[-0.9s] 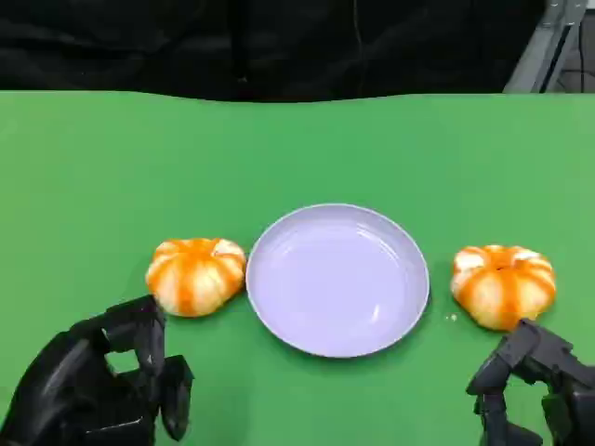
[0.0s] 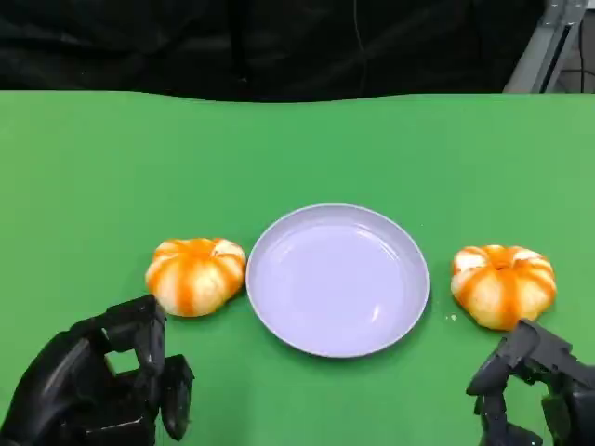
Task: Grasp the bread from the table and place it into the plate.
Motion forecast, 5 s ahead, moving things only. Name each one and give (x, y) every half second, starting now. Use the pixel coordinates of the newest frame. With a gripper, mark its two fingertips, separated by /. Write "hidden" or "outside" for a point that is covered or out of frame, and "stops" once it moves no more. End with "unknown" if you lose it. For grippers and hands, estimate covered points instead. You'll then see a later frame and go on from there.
left gripper: (176, 439)/(152, 409) (218, 386)/(225, 315) (233, 357)/(251, 265) (230, 345)/(244, 246) (219, 326)/(233, 239) (213, 317)/(230, 242) (216, 321)/(236, 251) (207, 311)/(226, 239) (196, 307)/(211, 243) (193, 312)/(210, 250) (192, 309)/(211, 254)

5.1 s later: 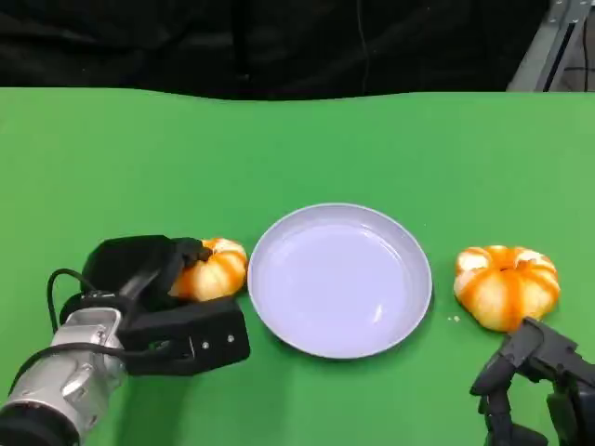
orange-striped bread roll: (200, 274) (204, 244) (252, 204) (327, 201) (348, 227) (341, 249) (333, 271) (331, 276) stops
left gripper: (192, 308)/(211, 255) (197, 281)/(206, 230) (245, 251)/(252, 189) (316, 250)/(327, 186) (337, 271)/(351, 205) (330, 288)/(350, 203) (322, 304)/(349, 201) (295, 311)/(330, 244) (263, 316)/(307, 299) (208, 397)/(210, 368) (175, 444)/(152, 409)

